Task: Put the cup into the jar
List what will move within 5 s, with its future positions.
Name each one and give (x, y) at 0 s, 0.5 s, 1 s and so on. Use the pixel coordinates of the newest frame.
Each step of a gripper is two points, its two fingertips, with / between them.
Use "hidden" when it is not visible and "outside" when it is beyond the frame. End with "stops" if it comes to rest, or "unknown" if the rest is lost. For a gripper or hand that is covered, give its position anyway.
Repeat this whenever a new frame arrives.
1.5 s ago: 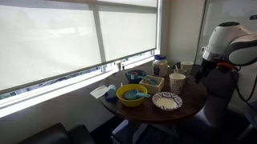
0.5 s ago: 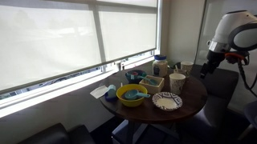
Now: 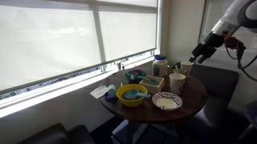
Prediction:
patterned paper cup: (177, 84) (177, 84) (177, 84) (177, 84) (177, 84) (180, 67) (184, 47) (188, 28) (182, 33) (175, 39) (169, 45)
gripper: (199, 63)/(191, 62) (190, 69)/(181, 68) (189, 74)/(179, 73) (185, 76)/(177, 76) (181, 79)/(179, 79) (185, 70)/(185, 70) (185, 52)/(185, 52) (194, 26)/(193, 26) (194, 25)/(194, 25) (186, 35)/(186, 34) (173, 42)/(173, 42)

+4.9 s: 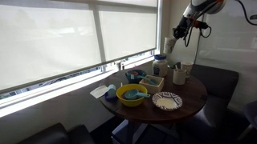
patterned paper cup: (169, 45) (166, 45) (164, 44) (162, 44) (161, 45) (157, 44) (154, 41) (154, 40) (154, 40) (155, 41) (161, 43)
gripper: (174, 42)/(174, 42) (167, 40)/(167, 40) (168, 39)/(168, 39) (166, 42)/(166, 42) (166, 44)/(165, 44) (160, 40)/(160, 40) (157, 38)/(157, 38) (157, 37)/(157, 37) (157, 37)/(157, 37) (158, 37)/(158, 37) (166, 40)/(165, 40)

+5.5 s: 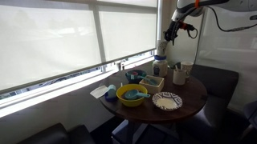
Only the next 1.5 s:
patterned paper cup: (162, 48) (162, 49) (162, 52) (161, 55)

